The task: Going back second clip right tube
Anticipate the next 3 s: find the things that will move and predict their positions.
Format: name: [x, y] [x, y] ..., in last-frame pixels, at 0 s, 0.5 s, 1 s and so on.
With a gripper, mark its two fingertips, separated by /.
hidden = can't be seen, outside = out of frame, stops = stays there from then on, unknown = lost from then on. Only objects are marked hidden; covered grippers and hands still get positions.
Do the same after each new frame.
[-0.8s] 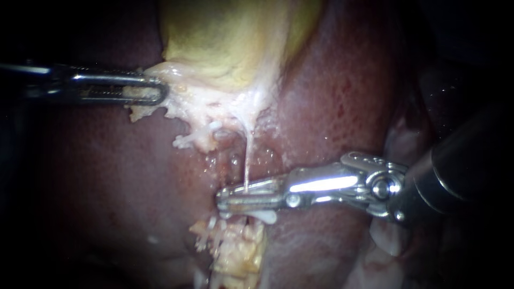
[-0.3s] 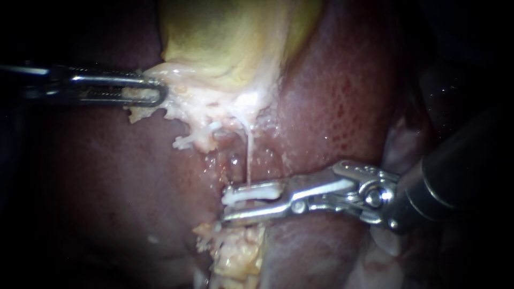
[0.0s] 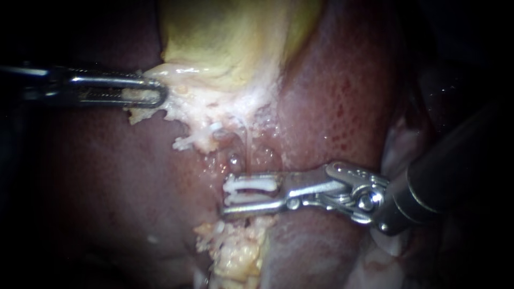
white surgical clip: [251, 184] [250, 177] [250, 173] [251, 172] [250, 173] [251, 174] [261, 174]
white surgical clip: [251, 199] [252, 192] [252, 188] [251, 189] [251, 189] [251, 190] [259, 191]
yellow-green gallbladder: [232, 59] [232, 59] [232, 59] [231, 59] [231, 59] [233, 59] [243, 60]
left gripper: [166, 95]/[163, 91] [166, 95]/[163, 91] [166, 96]/[163, 92] [165, 96]/[162, 92] [164, 96]/[161, 92] [168, 97]/[165, 93] [194, 104]/[190, 100]
right gripper: [227, 178]/[222, 212] [232, 172]/[227, 202] [237, 167]/[233, 196] [259, 164]/[257, 199] [303, 144]/[301, 190] [308, 136]/[307, 185] [308, 136]/[307, 185]

